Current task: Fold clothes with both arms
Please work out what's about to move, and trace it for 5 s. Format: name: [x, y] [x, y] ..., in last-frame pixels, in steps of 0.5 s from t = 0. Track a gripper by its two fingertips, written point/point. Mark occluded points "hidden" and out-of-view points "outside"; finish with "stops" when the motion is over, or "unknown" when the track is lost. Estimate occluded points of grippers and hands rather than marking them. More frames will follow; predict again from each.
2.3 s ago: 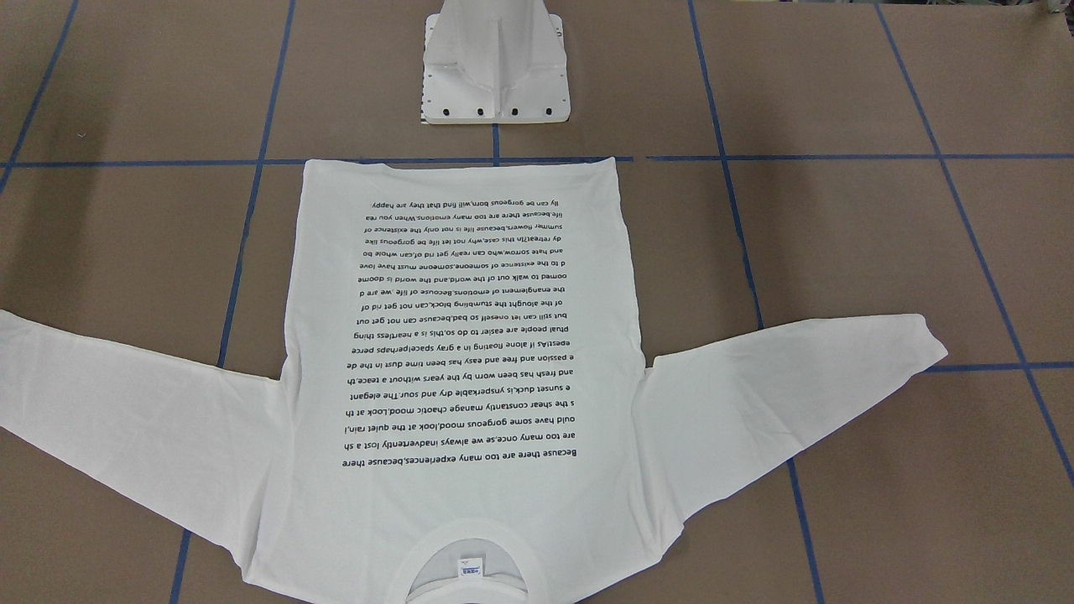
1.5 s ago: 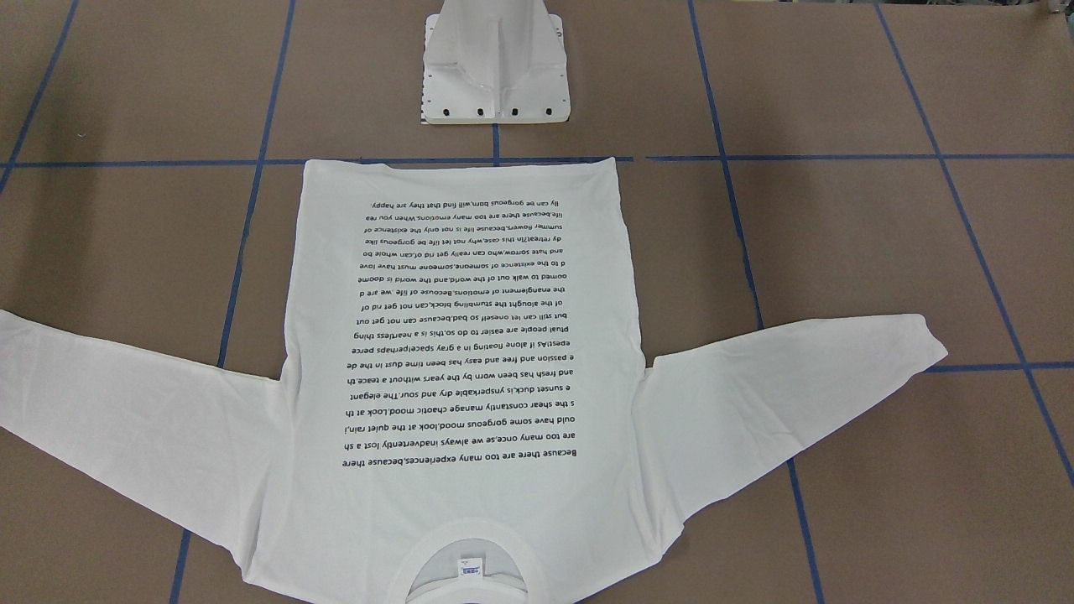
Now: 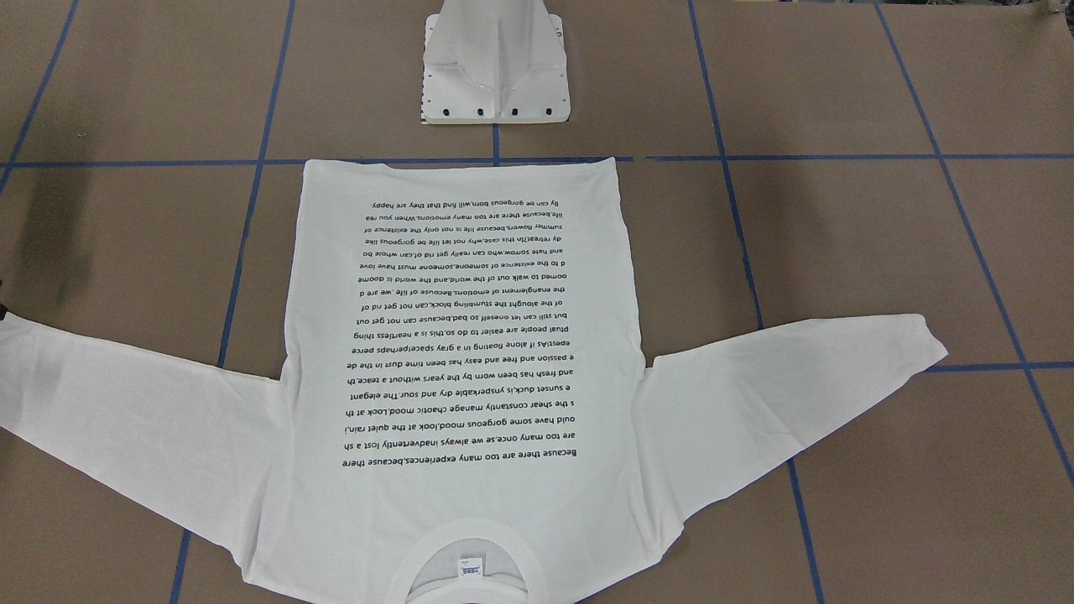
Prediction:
white long-sleeve printed shirt: [465, 403] [465, 403] [465, 403] [465, 403] [465, 403] [465, 404] [465, 404] [478, 403] [489, 402] [499, 401] [503, 401]
robot's right gripper: [3, 316]/outside [7, 324]/outside [13, 323]/outside [16, 324]/outside outside outside outside [124, 385]/[123, 385] [375, 380]/[374, 380] [508, 385]/[506, 385] [574, 385]/[573, 385]

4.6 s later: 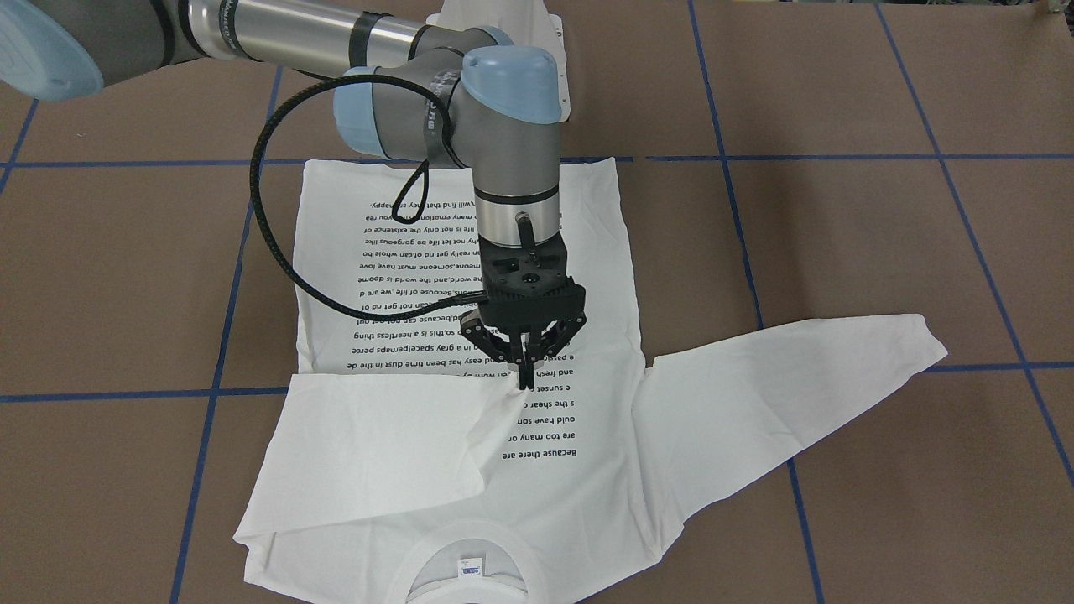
robot's left gripper: outside outside outside outside outside outside outside outside outside/[1020, 297] [980, 320]/[932, 313] [940, 317]/[901, 312]
robot's right gripper: [524, 386]/[523, 386] [585, 377]/[584, 378] [606, 350]/[605, 351] [617, 340]/[595, 344] [612, 356]/[547, 365] [539, 405]/[468, 414] [363, 413]/[286, 429] [155, 344]/[76, 366] [35, 275]/outside [24, 268]/outside [23, 268]/outside

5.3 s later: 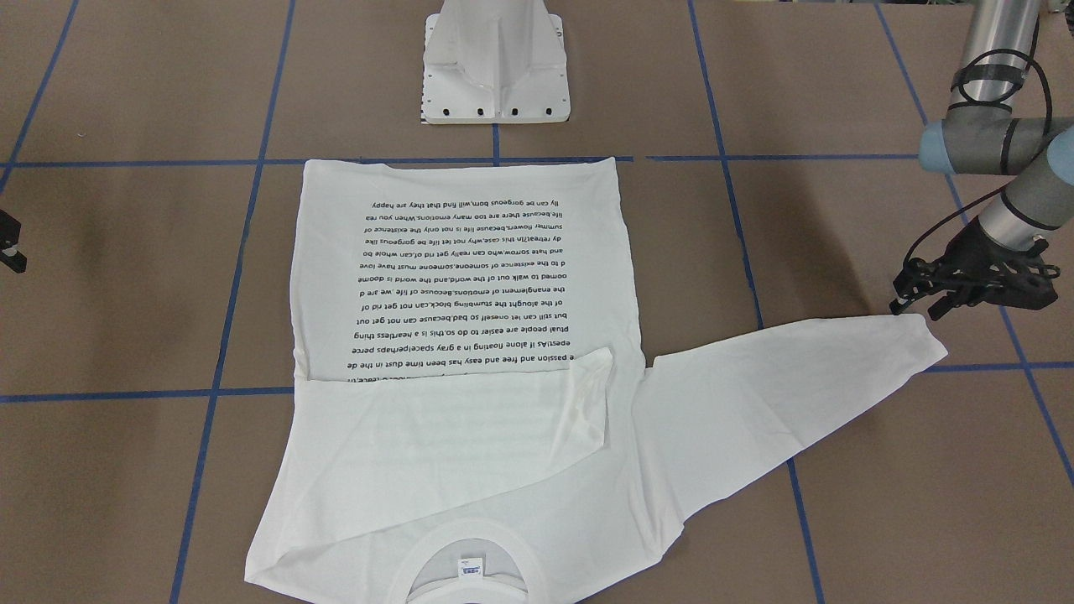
white long-sleeve printed shirt: [505, 399] [505, 399] [505, 399] [505, 399] [495, 399] [484, 399] [474, 398] stops
robot's left gripper: [930, 317]/[893, 312] [924, 318]/[894, 314] [907, 317]/[905, 317] [881, 308]/[881, 308] [796, 307]/[796, 307] [663, 298]/[662, 298] [547, 297]/[546, 297] [460, 304]/[459, 304] [430, 284]/[427, 284] [426, 279]/[386, 275] [502, 285]/[446, 273]
robot's right gripper: [23, 269]/outside [23, 269]/outside [23, 269]/outside [24, 269]/outside [24, 269]/outside [23, 269]/outside [24, 268]/outside [23, 268]/outside [23, 269]/outside [27, 271]/outside [128, 292]/[53, 308]

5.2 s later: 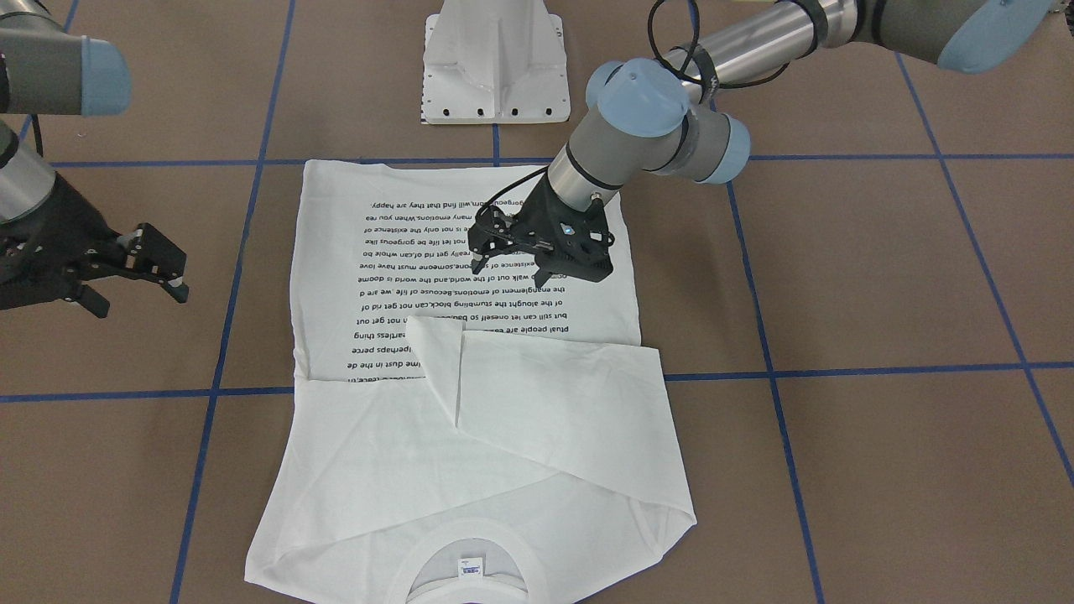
robot's left gripper: [534, 283]/[476, 270] [654, 268]/[592, 248] [749, 280]/[686, 252] [756, 281]/[693, 253] [756, 281]/[692, 253] [755, 281]/[692, 253] [754, 281]/[691, 253] [754, 281]/[691, 252] [752, 278]/[689, 250] [749, 269]/[686, 245] [717, 220]/[657, 203]
robot's right gripper: [182, 298]/[108, 312] [334, 301]/[260, 305] [448, 328]/[378, 325] [484, 347]/[420, 339] [482, 356]/[422, 347] [464, 350]/[407, 340] [451, 345]/[395, 339] [392, 353]/[336, 353] [332, 375]/[269, 383] [313, 315]/[243, 326] [295, 227]/[228, 232]

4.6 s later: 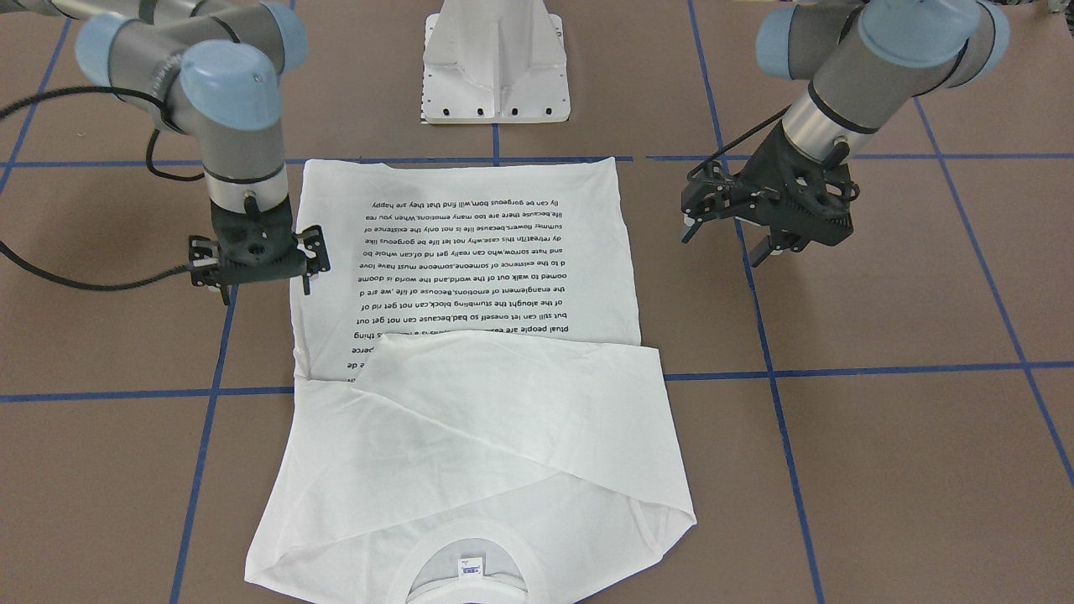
robot's left gripper: [748, 260]/[685, 237] [703, 213]/[644, 199] [655, 189]/[603, 184] [639, 186]/[597, 185] [628, 182]/[600, 180] [625, 178]/[601, 177] [621, 175]/[602, 174] [615, 171]/[608, 171] [609, 166]/[609, 166] [602, 159]/[601, 159] [597, 155]/[597, 155]
robot's right gripper: [304, 290]/[232, 299] [298, 217]/[233, 223] [321, 193]/[262, 198] [324, 192]/[266, 196] [324, 192]/[265, 197] [323, 195]/[265, 199] [324, 195]/[266, 199] [325, 194]/[267, 198] [322, 193]/[264, 197] [329, 182]/[274, 186] [331, 171]/[289, 173]

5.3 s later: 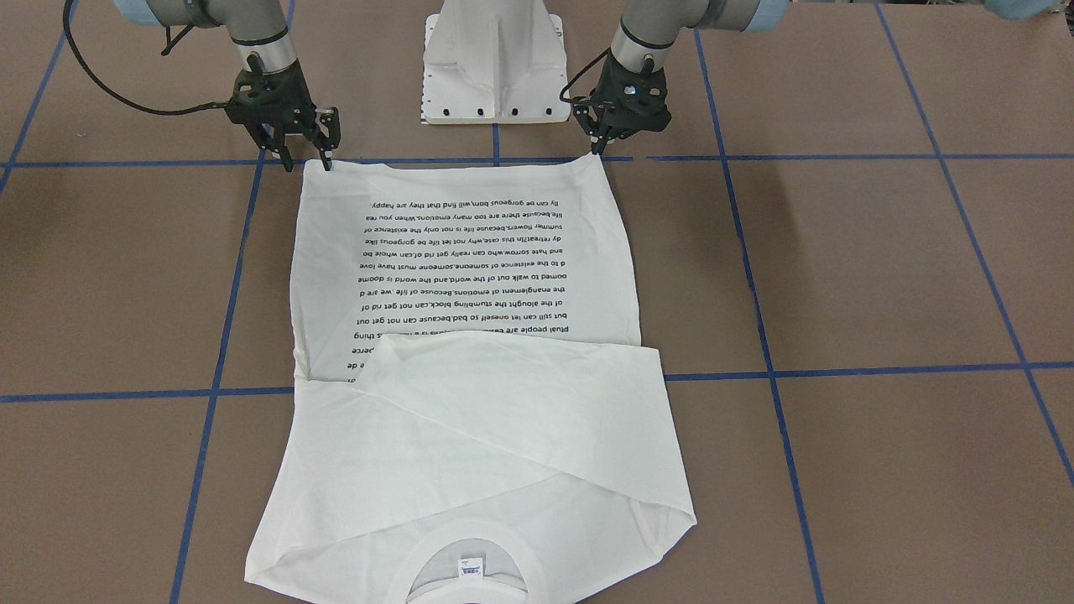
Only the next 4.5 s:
white long-sleeve printed shirt: [472, 398] [472, 398] [472, 395] [472, 390] [477, 346] [487, 272] [494, 307] [500, 342] [503, 366] [503, 369]
robot's left gripper: [596, 153]/[595, 153] [595, 150]/[594, 150] [595, 150]/[595, 149] [595, 146]/[594, 146] [609, 77]/[608, 77] [629, 35]/[629, 35] [683, 128]/[683, 128] [715, 217]/[715, 217] [711, 309]/[710, 309] [711, 350]/[710, 350]
robot's right gripper: [329, 170]/[293, 171] [328, 172]/[300, 173] [323, 170]/[314, 171] [320, 166]/[318, 166] [310, 110]/[308, 110] [285, 79]/[283, 79] [292, 166]/[290, 166] [292, 229]/[289, 229] [311, 330]/[309, 330] [311, 396]/[309, 396]

